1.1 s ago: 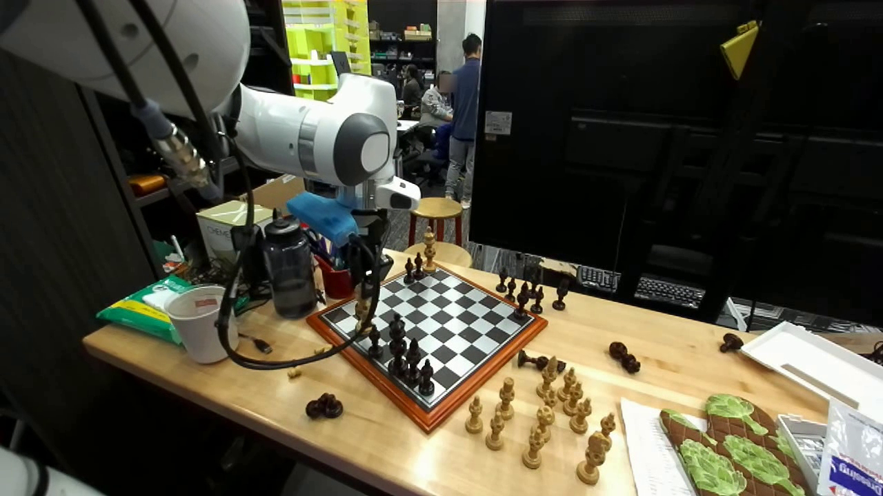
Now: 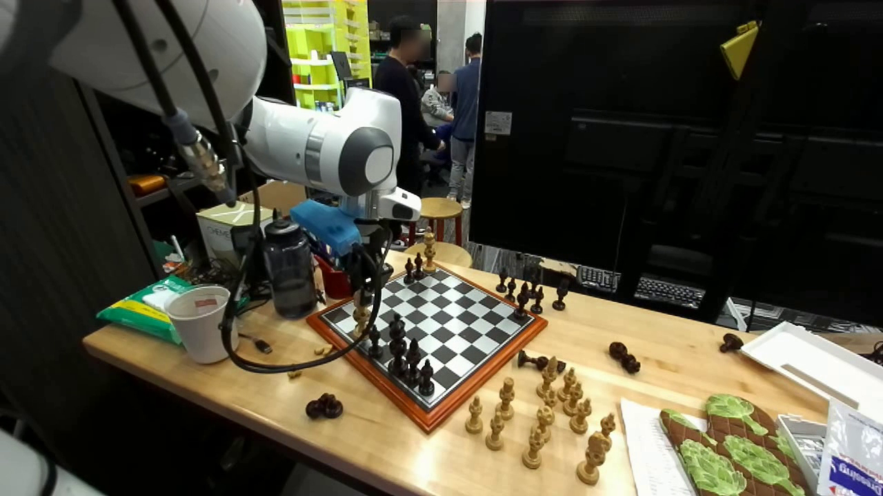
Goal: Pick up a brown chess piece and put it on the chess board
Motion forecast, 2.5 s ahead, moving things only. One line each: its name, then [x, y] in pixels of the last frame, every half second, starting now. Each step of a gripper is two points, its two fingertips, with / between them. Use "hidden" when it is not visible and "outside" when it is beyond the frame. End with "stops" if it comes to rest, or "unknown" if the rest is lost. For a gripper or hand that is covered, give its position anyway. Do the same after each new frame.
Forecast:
gripper: [365, 304]/[356, 297] [373, 307]/[351, 290] [377, 297]/[348, 274] [371, 266]/[343, 243] [370, 234]/[344, 208] [369, 218]/[345, 190]

